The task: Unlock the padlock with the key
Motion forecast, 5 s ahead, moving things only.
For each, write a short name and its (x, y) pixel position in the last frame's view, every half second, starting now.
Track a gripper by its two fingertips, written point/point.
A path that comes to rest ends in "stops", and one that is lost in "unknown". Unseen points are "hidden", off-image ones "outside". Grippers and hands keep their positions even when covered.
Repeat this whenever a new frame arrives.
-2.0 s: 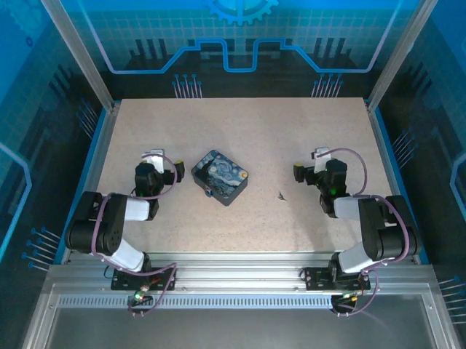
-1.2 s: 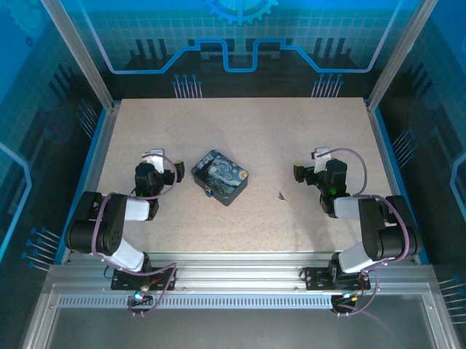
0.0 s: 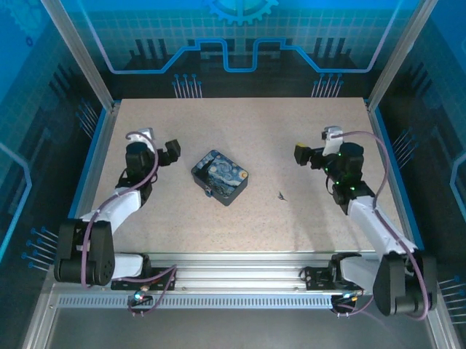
Starry Night tin box: (220, 177) (220, 177) (220, 177) (227, 182) (234, 186) (239, 181) (243, 173) stops
small blue padlock: (208, 193) (208, 193) (208, 193) (219, 199) (229, 205) (238, 201) (245, 192) stops
robot's left gripper: (150, 147)/(173, 142) (173, 143)/(190, 135) (198, 160)/(210, 154) (205, 177)/(216, 172) (208, 183)/(216, 180) (213, 182)/(220, 179) (219, 173)/(227, 169) (219, 174)/(229, 169) (210, 175)/(223, 169) (208, 196)/(222, 192) (215, 204)/(229, 201)
robot's right gripper: (299, 144)/(324, 141) (291, 161)/(310, 167) (276, 190)/(294, 195) (260, 199)/(276, 203) (253, 190)/(264, 194) (253, 178)/(262, 182) (256, 168)/(266, 171) (255, 169)/(269, 173) (269, 169)/(284, 173) (281, 188)/(291, 190) (279, 197)/(289, 199)

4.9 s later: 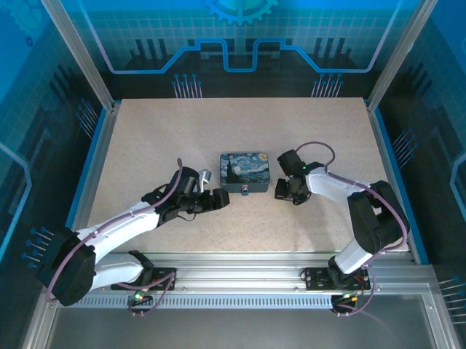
small silver key: (282, 197) (282, 197) (282, 197) hidden (277, 165) (272, 169) (264, 175) (259, 178) (258, 182) (258, 181) (255, 171)
robot's left gripper: (215, 203)/(229, 200) (215, 205)/(230, 201) (215, 207)/(229, 203) (216, 206)/(230, 202) (224, 187)/(237, 183) (237, 165)/(246, 163) (252, 172)/(261, 171) (257, 172)/(262, 172) (260, 173)/(260, 172) (252, 165)/(252, 165) (248, 158)/(248, 158)
robot's right gripper: (280, 196)/(290, 198) (276, 197)/(285, 199) (280, 196)/(284, 197) (285, 195)/(285, 195) (283, 173)/(284, 173) (274, 173)/(274, 173) (266, 179)/(266, 178) (264, 180)/(264, 180) (263, 181)/(264, 180) (265, 178)/(272, 175) (261, 159)/(267, 159)

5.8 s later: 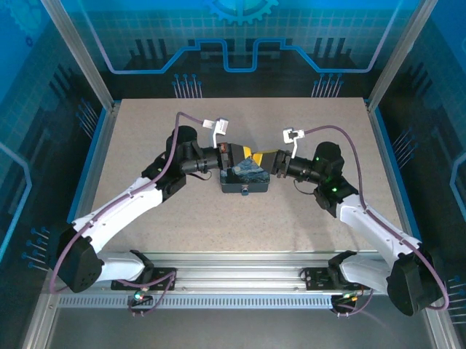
small silver key: (251, 156) (251, 156) (251, 156) (248, 155) (244, 152) (241, 149) (244, 146) (245, 147) (245, 150) (246, 153) (246, 156)
robot's left gripper: (250, 151)/(250, 151) (250, 151)/(250, 151) (249, 151)/(250, 151) (237, 151)/(245, 150) (227, 159)/(237, 153) (232, 154)/(241, 146) (240, 151)/(246, 142) (244, 149)/(246, 145) (246, 147)/(246, 147) (245, 148)/(245, 147) (243, 151)/(243, 150)
robot's right gripper: (255, 156)/(257, 155) (254, 158)/(255, 157) (254, 158)/(254, 158) (258, 163)/(258, 163) (264, 156)/(265, 156) (259, 151)/(260, 150) (251, 152)/(251, 151) (249, 153)/(250, 152) (248, 154)/(251, 151) (268, 151)/(277, 146) (252, 163)/(259, 162)

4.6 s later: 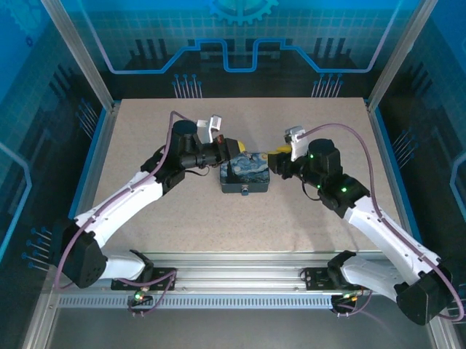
robot's left gripper: (244, 148)/(244, 148) (244, 150)/(244, 150) (246, 149)/(246, 148) (246, 149)/(246, 149) (245, 148)/(245, 148) (243, 149)/(246, 147) (237, 153)/(242, 149) (243, 158)/(246, 155) (244, 158)/(245, 157) stops
robot's right gripper: (268, 154)/(277, 150) (251, 160)/(257, 160) (250, 152)/(252, 153) (249, 153)/(250, 153) (248, 153)/(248, 153) (249, 153)/(249, 154) (253, 157)/(254, 157) (252, 161)/(252, 161) (251, 162)/(251, 162) (251, 162)/(251, 162) (251, 158)/(254, 158)

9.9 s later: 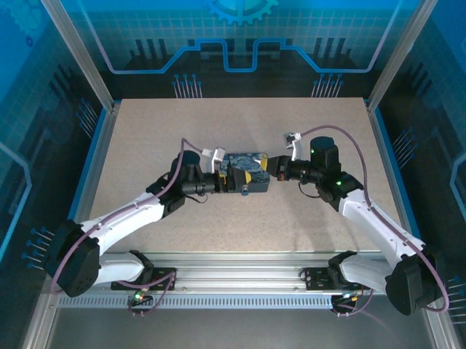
Starry Night tin box: (245, 172) (245, 172) (246, 171) (247, 169) (248, 168) (248, 168) (250, 167) stops
small blue padlock: (245, 192) (245, 192) (245, 190) (246, 188) (246, 187) (246, 187) (249, 186) stops
small silver key: (258, 161) (269, 157) hidden hidden hidden hidden hidden hidden hidden (272, 149) (269, 148)
robot's left gripper: (237, 181)/(250, 178) (235, 194)/(253, 196) (238, 193)/(256, 197) (241, 190)/(258, 196) (247, 190)/(259, 196) (240, 187)/(257, 194) (248, 187)/(265, 196) (252, 187)/(266, 195) (247, 184)/(260, 189) (243, 184)/(258, 190) (246, 184)/(264, 193)
robot's right gripper: (263, 163)/(263, 163) (270, 155)/(270, 155) (270, 146)/(270, 146) (267, 146)/(267, 146) (266, 148)/(266, 148) (265, 150)/(266, 150) (264, 151)/(264, 151) (261, 152)/(262, 152) (269, 141)/(270, 141) (279, 144)/(279, 144) (275, 146)/(275, 146)

